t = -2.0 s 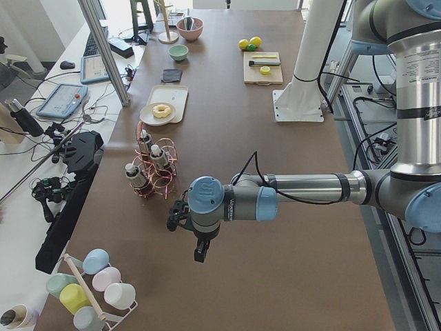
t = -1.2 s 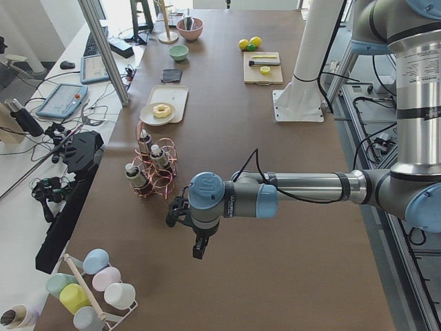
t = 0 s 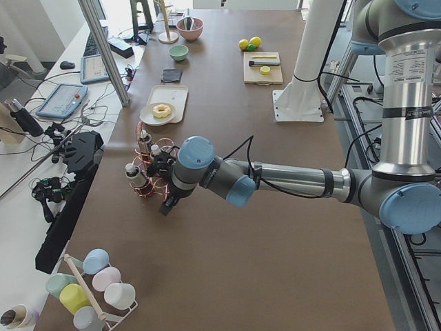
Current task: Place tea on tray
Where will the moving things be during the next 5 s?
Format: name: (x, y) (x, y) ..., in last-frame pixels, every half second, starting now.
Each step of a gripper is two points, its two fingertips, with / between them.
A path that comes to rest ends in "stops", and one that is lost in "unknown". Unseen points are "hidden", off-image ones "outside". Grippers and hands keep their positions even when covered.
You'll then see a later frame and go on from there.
tea bottle with white cap: (161, 161) (161, 161) (161, 161) (161, 161) (161, 161) (161, 161) (161, 161) (161, 161) (160, 160) (160, 159) (160, 146)
robot's left gripper: (166, 210)/(181, 191) (162, 169)/(172, 151) (155, 156)/(162, 139) (157, 155)/(164, 141) (156, 155)/(162, 142) (154, 154)/(160, 141) (151, 155)/(158, 141) (151, 156)/(157, 143) (151, 153)/(155, 146) (150, 149)/(152, 144) (145, 140)/(148, 134)

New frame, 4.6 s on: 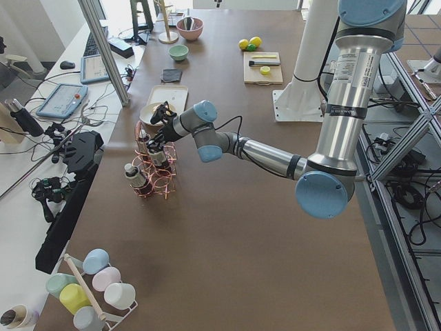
tea bottle with white cap: (160, 159) (160, 144) (160, 129) (171, 112) (187, 101) (202, 96) (217, 91) (219, 90) stops
robot's left gripper: (149, 148)/(152, 143) (145, 138)/(148, 132) (146, 118)/(149, 112) (156, 96)/(159, 90) (184, 79)/(187, 75) (208, 75)/(211, 72) (214, 77)/(216, 74) (214, 77)/(216, 74) (211, 72)/(217, 63) (200, 81)/(208, 68) (192, 130)/(200, 115)

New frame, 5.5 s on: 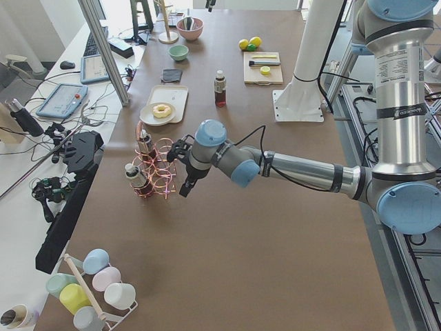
tea bottle with white cap: (220, 89) (220, 89) (220, 89) (220, 89) (220, 89) (220, 89) (220, 89) (220, 89) (217, 87) (203, 78) (183, 72)
robot's left gripper: (185, 192)/(197, 175) (182, 233)/(196, 214) (183, 240)/(196, 220) stops
robot's right gripper: (209, 15)/(207, 11) (199, 30)/(197, 28) (206, 49)/(204, 44) (213, 69)/(212, 61) (217, 80)/(216, 70) (218, 81)/(217, 72) (218, 80)/(217, 73) (218, 80)/(217, 74) (218, 80)/(217, 76) (207, 71)/(207, 67) (179, 61)/(180, 58)

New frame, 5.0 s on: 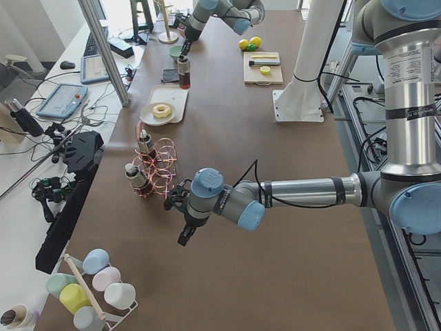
tea bottle with white cap: (184, 72) (177, 76) (170, 80) (165, 83) stops
robot's left gripper: (184, 242)/(197, 222) (185, 242)/(198, 222) (183, 241)/(196, 221) (183, 240)/(196, 220) (183, 240)/(196, 220) (183, 239)/(197, 220) (184, 240)/(197, 220) (183, 240)/(196, 220) (182, 239)/(195, 219) (189, 251)/(201, 230) (204, 262)/(213, 238)
robot's right gripper: (182, 61)/(182, 57) (160, 72)/(161, 68) (159, 73)/(160, 69) (160, 74)/(161, 70) (157, 69)/(161, 61) (168, 44)/(171, 37) (197, 34)/(199, 27) (214, 24)/(214, 17) (223, 11)/(221, 5) (228, 9)/(226, 3) (229, 10)/(227, 4)

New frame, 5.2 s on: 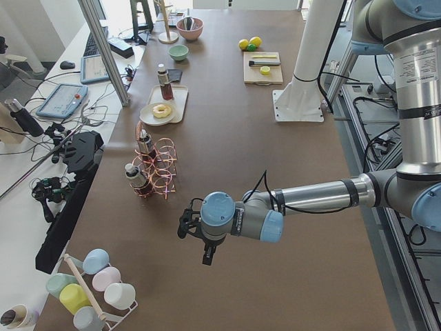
robot's left gripper: (208, 258)/(215, 233) (213, 255)/(217, 230) (220, 268)/(222, 243) (221, 269)/(223, 243) (219, 266)/(222, 241) (219, 264)/(221, 238) (220, 263)/(222, 237) stops

